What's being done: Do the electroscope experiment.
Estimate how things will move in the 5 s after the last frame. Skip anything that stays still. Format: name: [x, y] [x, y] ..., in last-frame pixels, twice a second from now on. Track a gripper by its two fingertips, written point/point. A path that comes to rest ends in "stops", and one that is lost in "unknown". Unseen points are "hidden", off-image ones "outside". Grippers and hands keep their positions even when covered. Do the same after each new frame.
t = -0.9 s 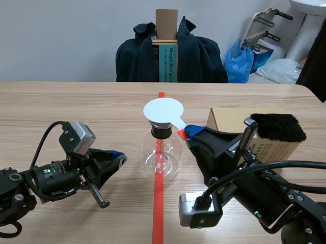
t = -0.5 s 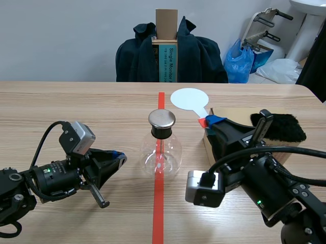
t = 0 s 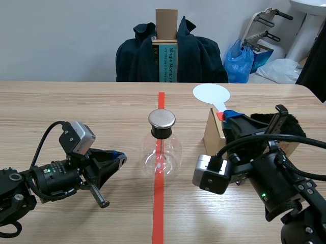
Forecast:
white paddle with red tape: [212, 97] [187, 102] [176, 105] [169, 107] [188, 101] [225, 97] [238, 113] [242, 130] stops
robot's left gripper: [123, 156]/[123, 156] [123, 156]/[123, 156] [123, 156]/[123, 156] [123, 156]/[123, 156] [122, 151]/[122, 151] [117, 153]/[117, 153] [90, 176]/[90, 176] [75, 154]/[96, 219] [75, 153]/[96, 218] [75, 152]/[97, 215] [75, 151]/[97, 214]
robot's right gripper: [226, 117]/[226, 116] [205, 123]/[205, 123] [190, 128]/[190, 127] [189, 129]/[189, 128] [202, 122]/[203, 122] [238, 108]/[238, 107] [257, 152]/[257, 151] [249, 157]/[260, 133] [261, 176]/[289, 142] [305, 89]/outside [285, 67]/outside

